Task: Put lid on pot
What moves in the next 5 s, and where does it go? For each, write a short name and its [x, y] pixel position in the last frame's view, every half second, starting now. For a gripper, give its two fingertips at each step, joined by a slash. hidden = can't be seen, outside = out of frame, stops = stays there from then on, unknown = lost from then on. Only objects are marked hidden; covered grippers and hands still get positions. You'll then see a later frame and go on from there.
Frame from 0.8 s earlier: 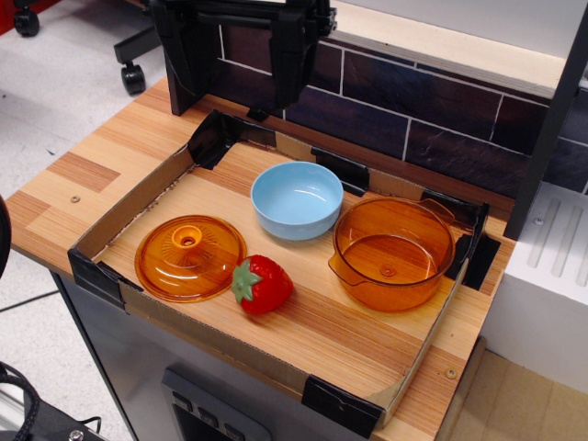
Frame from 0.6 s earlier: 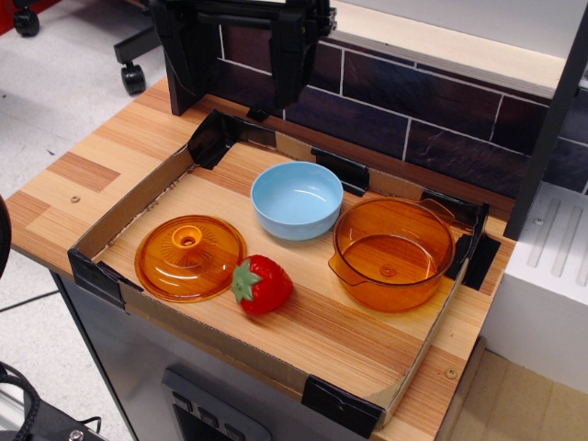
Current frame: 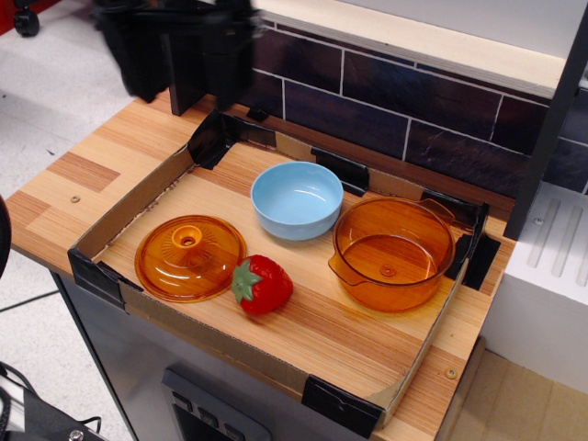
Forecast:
orange transparent lid: [191, 257] [191, 257] [191, 257] [191, 257] [190, 257] [189, 257] [187, 256] [207, 218] [227, 181] [285, 181] [352, 208]
black robot gripper: [144, 97]/[226, 107] [110, 140]/[174, 152] [117, 197]/[177, 216] [134, 216]/[193, 235] [148, 230]/[201, 247] [158, 234]/[198, 248] [167, 238]/[196, 249] [184, 197]/[218, 206] [202, 155]/[240, 163] [260, 157]/[303, 164] [329, 185]/[373, 192]

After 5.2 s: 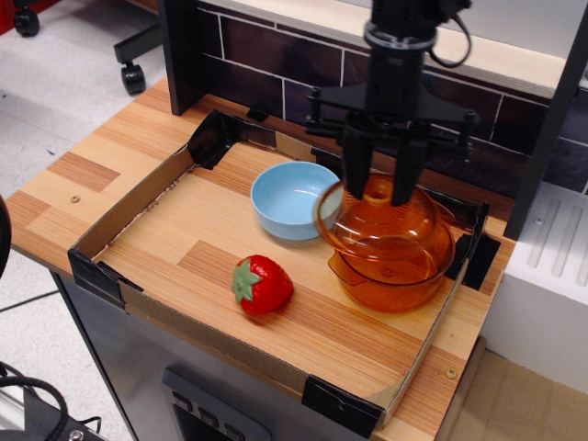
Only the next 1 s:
orange transparent lid: [378, 219] [394, 238] [395, 241]
black robot gripper: [355, 196]/[400, 203] [374, 218]/[417, 226] [371, 218]/[426, 229]

